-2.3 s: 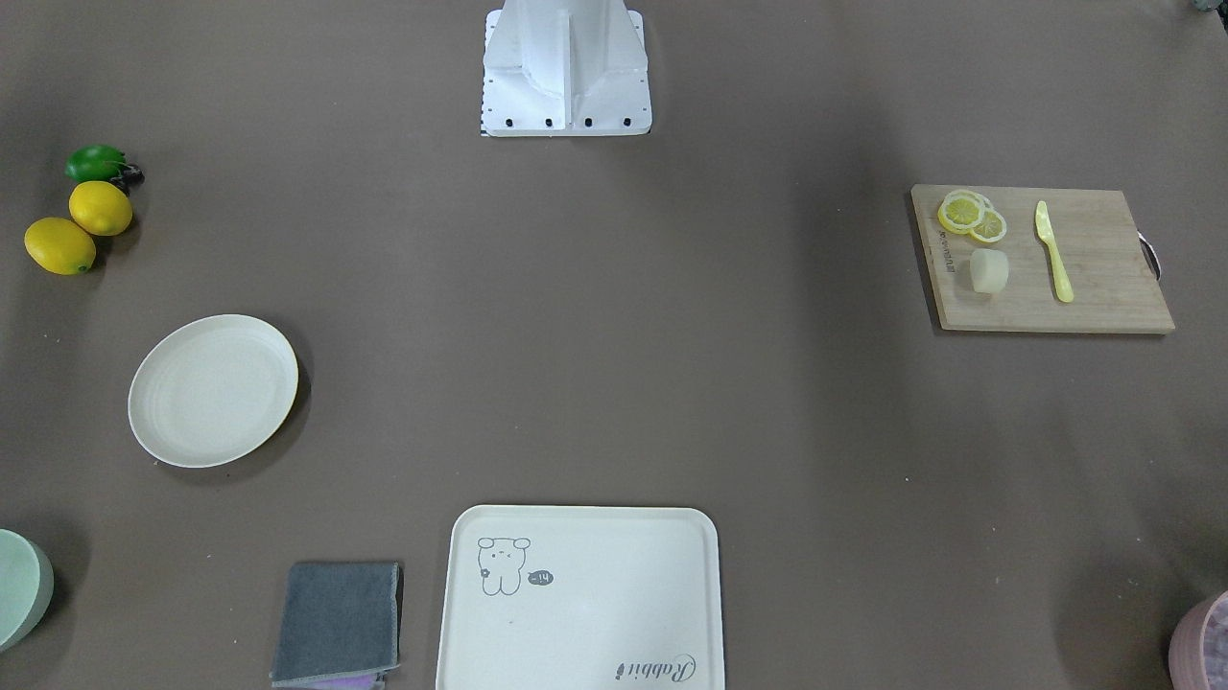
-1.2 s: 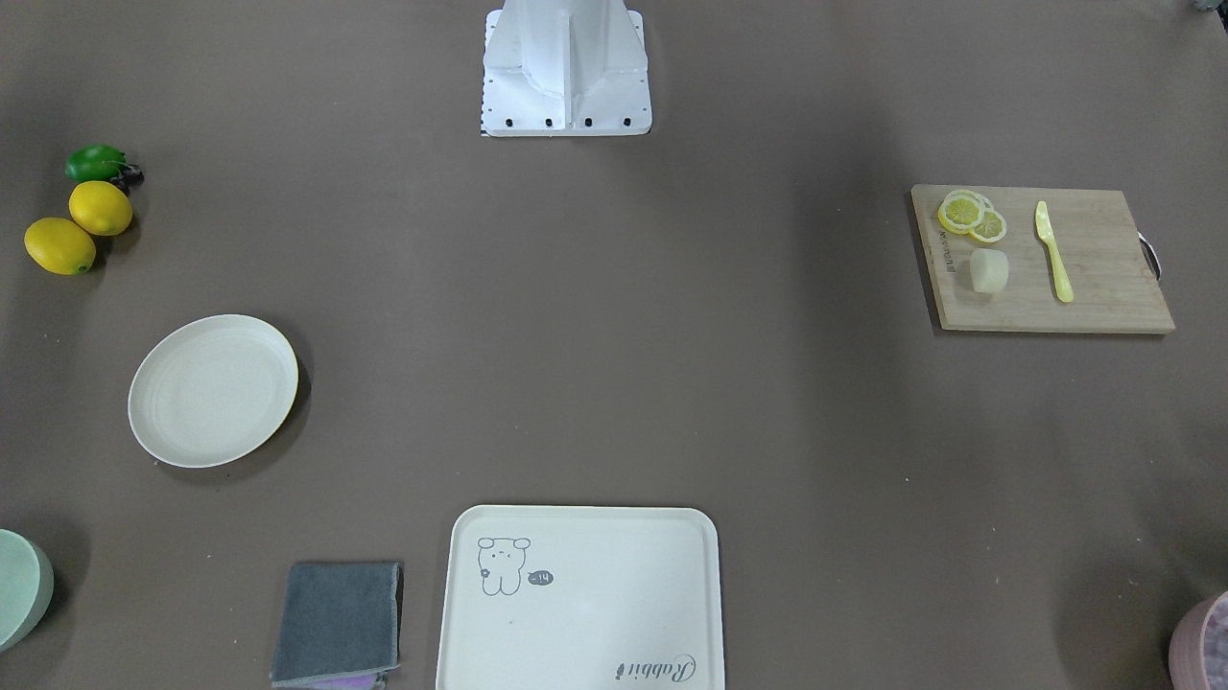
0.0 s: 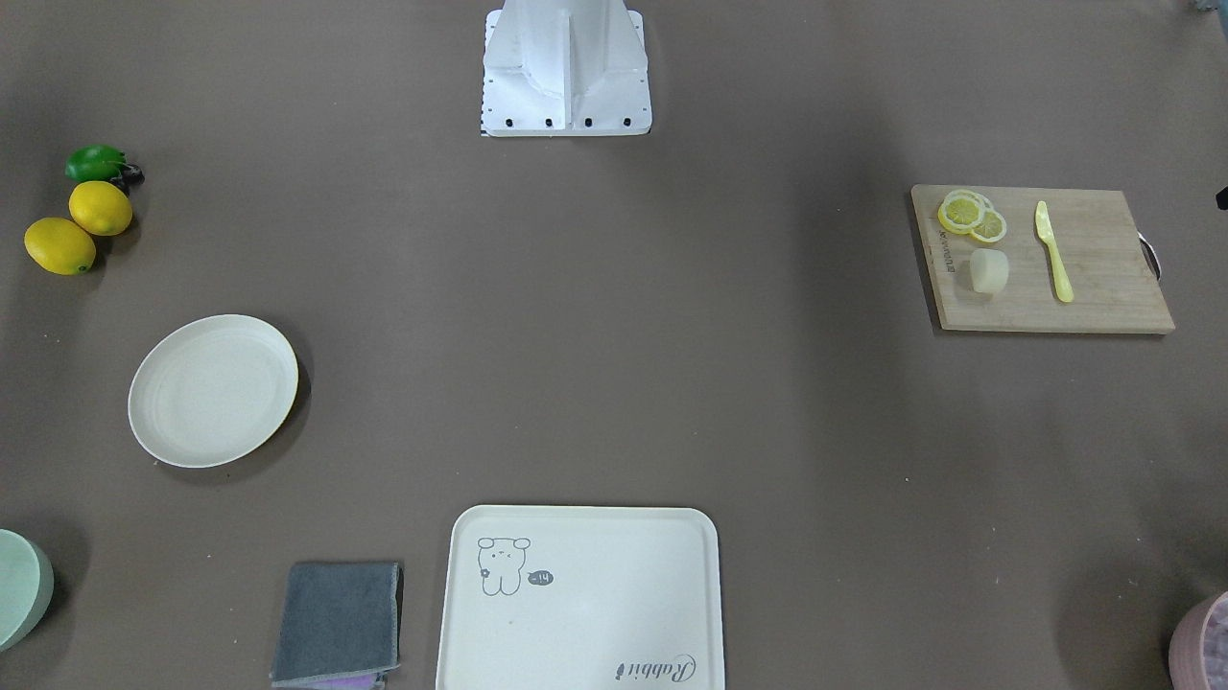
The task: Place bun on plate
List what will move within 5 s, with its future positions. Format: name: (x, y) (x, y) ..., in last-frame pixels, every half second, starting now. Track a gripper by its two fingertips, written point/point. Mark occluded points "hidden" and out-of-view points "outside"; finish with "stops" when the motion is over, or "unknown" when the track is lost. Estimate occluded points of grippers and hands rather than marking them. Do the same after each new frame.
round cream plate: (213, 391) (213, 391) (213, 391) (213, 391) (213, 391) (213, 391) (213, 391) (220, 391) (231, 390) (251, 385) (397, 315)
robot's left gripper: outside/(1222, 205) outside/(1221, 205) outside/(1220, 207) outside/(1220, 207) outside/(1220, 206) outside/(1220, 206) outside/(1220, 207) outside/(1220, 208) outside/(1220, 208) outside/(1218, 210) (1221, 264)/(1146, 252)
robot's right gripper: outside outside outside outside outside (73, 362)/(8, 372) (137, 389)/(76, 398) (159, 398)/(107, 406) (149, 402)/(142, 404) (177, 388)/(173, 389) (323, 315)/(320, 315)

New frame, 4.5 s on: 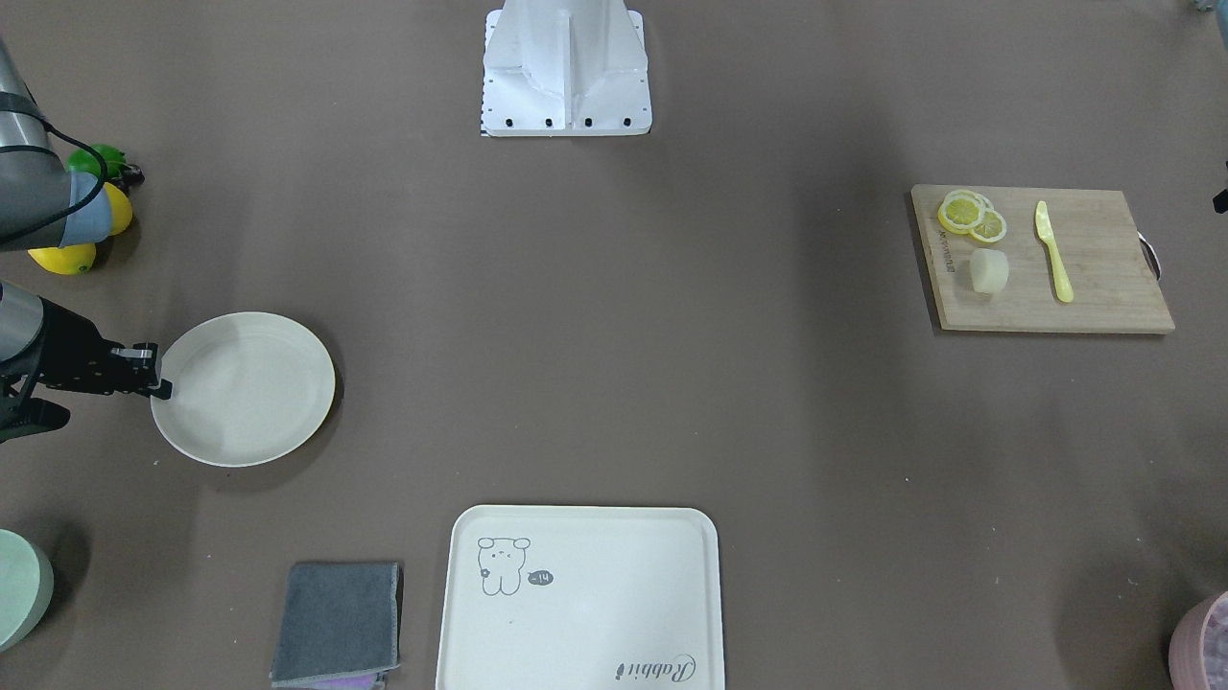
round cream plate: (242, 389) (388, 319) (473, 290) (538, 271) (542, 277) (546, 283) stops
small pale bun: (988, 272) (988, 272) (988, 272) (988, 272) (988, 270) (988, 268) (954, 268) (809, 275) (664, 281) (599, 284) (578, 285)
robot's left gripper: outside/(1219, 209) outside/(1154, 248) (1088, 304)/(1022, 295) (1034, 289)/(974, 283) (1009, 282)/(959, 277) (996, 278)/(973, 276) (986, 273)/(970, 272) (892, 303)/(874, 302) (679, 289)/(659, 291) (570, 285)/(550, 287) (568, 292)/(547, 293)
robot's right gripper: (173, 390)/(168, 391) (312, 320)/(309, 320) (430, 279)/(427, 280) (475, 269)/(472, 269) (482, 273)/(477, 273) (507, 277)/(470, 280) (514, 276)/(455, 281) (399, 313)/(339, 313) (218, 335)/(154, 338) (98, 327)/(28, 336) (78, 322)/(7, 331)

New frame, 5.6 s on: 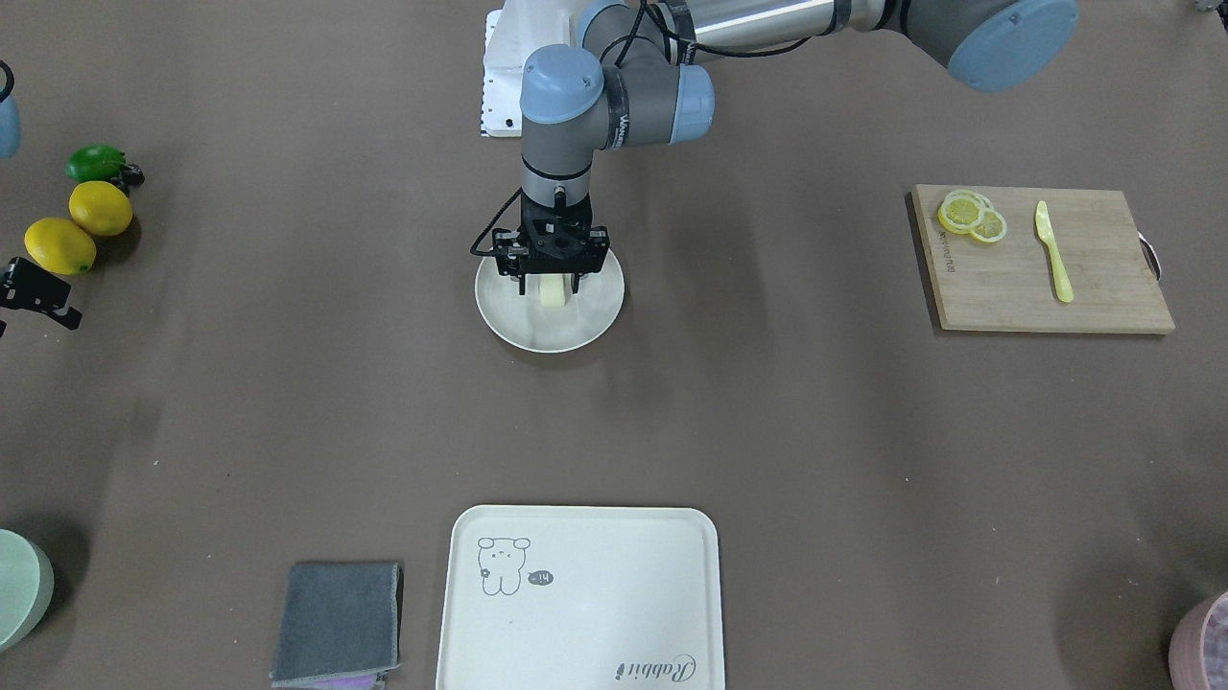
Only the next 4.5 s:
robot's left gripper: (574, 289)/(530, 289) (645, 282)/(576, 278) (916, 289)/(839, 277) outside/(1148, 244) outside outside stops
robot's right gripper: (75, 323)/(4, 332) (41, 325)/outside outside outside outside stops

